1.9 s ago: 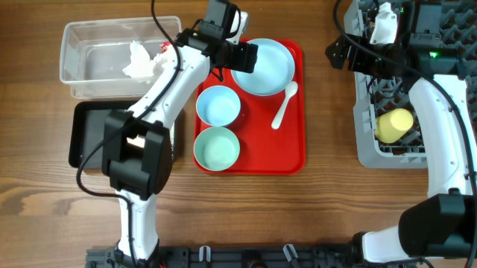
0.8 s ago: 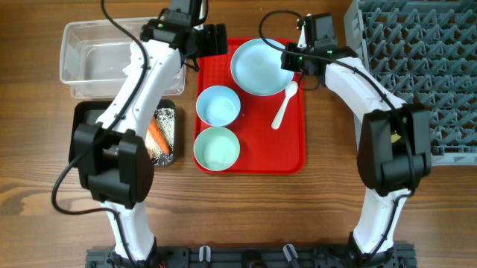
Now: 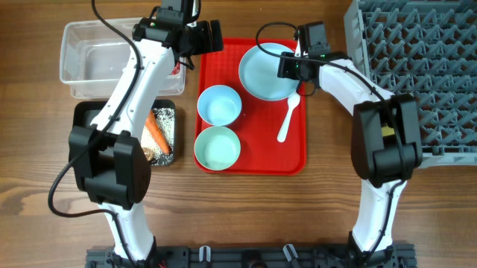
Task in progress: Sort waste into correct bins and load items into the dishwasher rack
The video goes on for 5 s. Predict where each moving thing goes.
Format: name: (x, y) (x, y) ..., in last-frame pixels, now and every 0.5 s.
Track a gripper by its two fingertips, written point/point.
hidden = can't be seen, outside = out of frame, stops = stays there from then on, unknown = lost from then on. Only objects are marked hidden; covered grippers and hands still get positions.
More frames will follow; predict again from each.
light blue plate: (270, 71) (270, 71) (270, 71) (270, 72) (270, 82) (270, 84) (270, 84) (270, 84) (270, 84) (268, 83) (260, 86)
white plastic spoon: (288, 117) (288, 117) (288, 117) (288, 117) (295, 125) (297, 127) stops
robot's right gripper: (281, 66)/(299, 69) (288, 79)/(305, 83) (288, 83)/(302, 86) (289, 82)/(298, 84) (286, 84)/(301, 87) (285, 90)/(302, 93) (282, 97)/(299, 99) (284, 100)/(300, 102) (284, 96)/(299, 98) (284, 98)/(298, 100) (292, 89)/(292, 89)

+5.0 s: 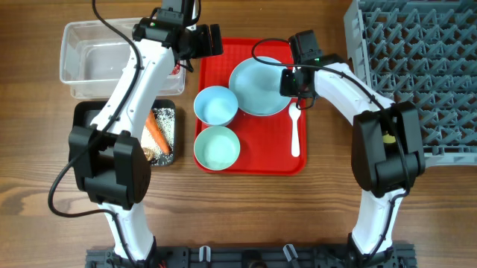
light blue plate: (260, 86) (265, 81) (282, 58) (339, 20) (425, 5) (458, 13) (452, 23) (445, 35) stops
robot's left gripper: (184, 49)/(218, 44) (184, 49)/(218, 44) (184, 49)/(218, 44) (184, 49)/(218, 44) (183, 49)/(218, 44) (183, 49)/(218, 44) (183, 49)/(218, 44) (183, 49)/(218, 44) (180, 50)/(215, 45) (151, 30)/(191, 22) (131, 42)/(170, 29)
robot's right gripper: (292, 89)/(292, 89) (292, 82)/(292, 82) (314, 62)/(314, 62) (382, 16)/(383, 16) outside outside outside (458, 18)/outside outside (286, 37)/(312, 38) (228, 86)/(245, 84)

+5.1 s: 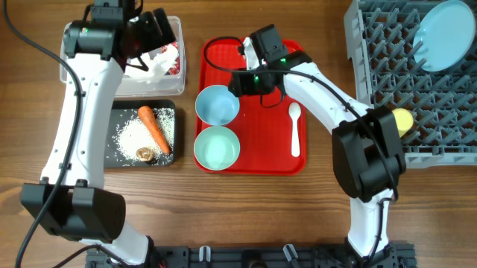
light blue bowl: (218, 105) (218, 103) (228, 90) (259, 61) hidden hidden (413, 11) (405, 13) (394, 23) (383, 32) (378, 35)
robot's right gripper: (230, 88)/(244, 87) (234, 95)/(241, 96) (238, 99)/(238, 99) (317, 30)/(318, 30) outside outside (425, 1)/(426, 1) (414, 4)/(414, 4) (389, 19)/(405, 13) (365, 18)/(387, 8) outside

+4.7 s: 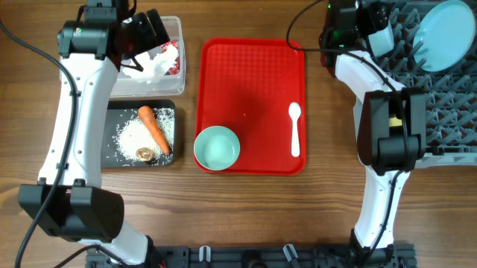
mint green bowl: (217, 148) (217, 148) (217, 148) (219, 146) (226, 137) (256, 96) (337, 63) (452, 35) (431, 54) (421, 54) (417, 54)
robot's right gripper: (366, 14)/(390, 5) (320, 29)/(358, 17) (227, 115)/(252, 110) (226, 135)/(245, 135) (238, 139)/(239, 139) (256, 122)/(256, 122) (401, 35)/(401, 35) (453, 56)/(454, 57) (441, 64)/(441, 64) (429, 61)/(429, 61) (425, 65)/(425, 65)

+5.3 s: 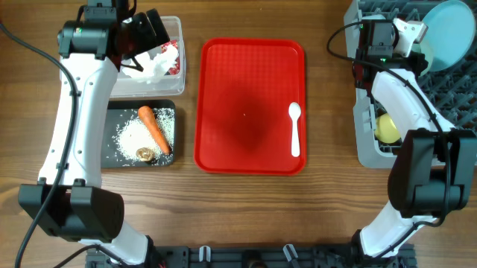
mint green bowl: (417, 54) (403, 58) (388, 63) hidden (385, 74) stops
robot's right gripper: (426, 64)/(427, 64) (415, 68)/(416, 68) (374, 74)/(404, 69) (360, 59)/(394, 56) (310, 61)/(337, 57) (271, 103)/(294, 102) (282, 119)/(301, 119) (284, 130)/(301, 130) (288, 139)/(300, 139) stops

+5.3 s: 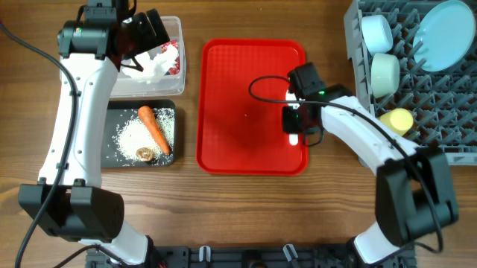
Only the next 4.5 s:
white plastic spoon: (293, 116) (312, 90) (283, 85) (260, 81) (260, 81) (260, 82) (264, 88) (273, 81) (284, 65) (444, 83)
robot's right gripper: (291, 126)/(296, 126) (318, 98)/(324, 98) (357, 77)/(362, 78) (272, 71)/(298, 59) (255, 88)/(273, 75) (256, 86)/(266, 77) (262, 86)/(264, 84) (269, 88)/(272, 87) (318, 60)/(322, 59) (424, 77)/(427, 79)

